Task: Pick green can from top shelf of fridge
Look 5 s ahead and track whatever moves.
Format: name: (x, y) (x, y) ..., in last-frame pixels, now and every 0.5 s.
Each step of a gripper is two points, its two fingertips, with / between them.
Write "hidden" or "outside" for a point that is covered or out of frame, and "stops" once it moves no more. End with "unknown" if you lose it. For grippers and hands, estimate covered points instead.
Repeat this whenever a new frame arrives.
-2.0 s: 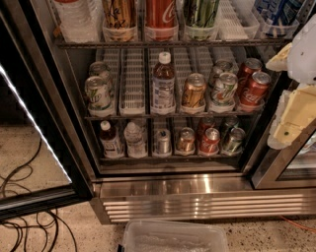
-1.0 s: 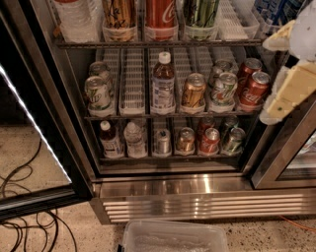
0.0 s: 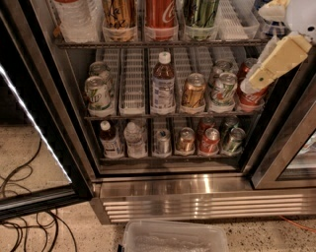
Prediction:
robot gripper: (244, 89)/(260, 12) (221, 62)/(249, 0) (190, 35)/(222, 0) (171, 27)/(210, 0) (152, 19)/(197, 0) (156, 28)/(205, 0) (157, 31)/(207, 0) (159, 42)/(212, 14) (161, 53)/(217, 27) (163, 56)/(222, 35) (161, 54)/(221, 32)

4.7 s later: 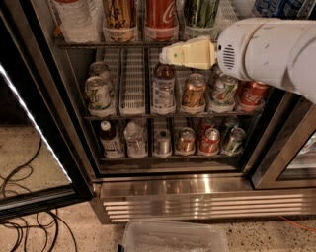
robot gripper: (163, 55)/(222, 34) (160, 53)/(220, 31) (167, 49)/(226, 28) (179, 43)/(236, 23) (191, 37)/(247, 19) (191, 28)/(247, 11) (192, 20)/(248, 4) (192, 20)/(248, 4) (191, 18)/(245, 3) (185, 12)/(238, 1) (179, 7)/(232, 0)

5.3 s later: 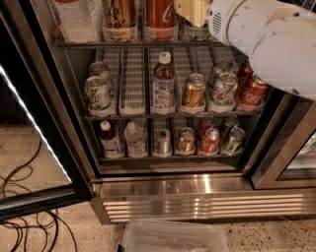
green soda can: (201, 14) (201, 14) (201, 14) (200, 13) (199, 13) (198, 13) (198, 12) (203, 2) hidden hidden hidden
robot gripper: (177, 5)/(228, 0) (184, 10)/(229, 2) (183, 16)/(223, 6) (182, 13)/(220, 5) (180, 11)/(217, 4) (179, 9)/(215, 4) (181, 8)/(214, 3) (188, 1)/(221, 0) (195, 0)/(226, 0) outside outside

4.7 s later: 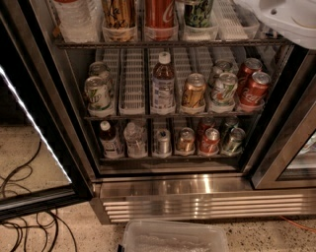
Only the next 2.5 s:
green soda can: hidden (179, 0) (172, 3) (162, 7) (156, 32) (155, 73)
robot gripper: outside outside outside (131, 2)/(150, 0) (126, 25)/(146, 18) (127, 71)/(145, 61)

